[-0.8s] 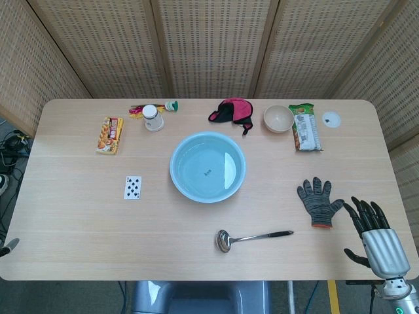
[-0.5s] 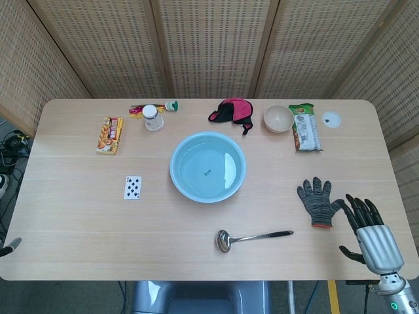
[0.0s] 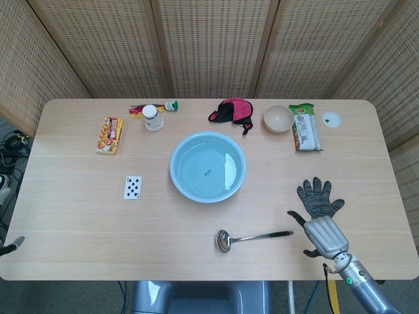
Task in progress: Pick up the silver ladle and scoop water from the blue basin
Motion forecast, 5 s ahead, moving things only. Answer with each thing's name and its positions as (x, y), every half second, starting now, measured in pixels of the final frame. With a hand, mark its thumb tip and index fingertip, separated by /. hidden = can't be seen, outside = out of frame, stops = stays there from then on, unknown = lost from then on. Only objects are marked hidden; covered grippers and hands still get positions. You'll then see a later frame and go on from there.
silver ladle with black handle: (249, 239) (249, 239) (249, 239) (249, 239) (250, 241) (252, 241) (252, 234) (247, 211) (232, 164) (230, 156) (230, 156)
left robot hand: (24, 237)/(0, 198) (24, 235)/(0, 196) (26, 235)/(0, 196) (25, 235)/(0, 195) (24, 234)/(0, 195) (25, 235)/(0, 195) (26, 235)/(0, 195) (25, 234)/(0, 194) (22, 230)/(0, 191) stops
right robot hand: (304, 251)/(288, 212) (277, 248)/(270, 230) (276, 243)/(270, 230) (274, 239)/(270, 230) (276, 238)/(272, 233) (278, 236)/(276, 232) (281, 229)/(279, 224) (279, 206)/(276, 200) (263, 159)/(261, 153) (254, 148)/(250, 145) (249, 148)/(244, 146)

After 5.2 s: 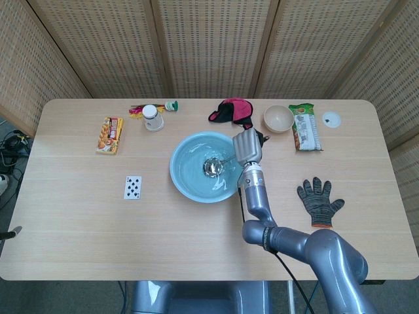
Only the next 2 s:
silver ladle with black handle: (230, 158) (226, 167) (227, 166) (233, 159) (235, 155)
right robot hand: (248, 150)/(244, 150) (245, 158)/(240, 157) (248, 159)/(243, 157) (254, 153)/(250, 150) (257, 150)/(253, 147)

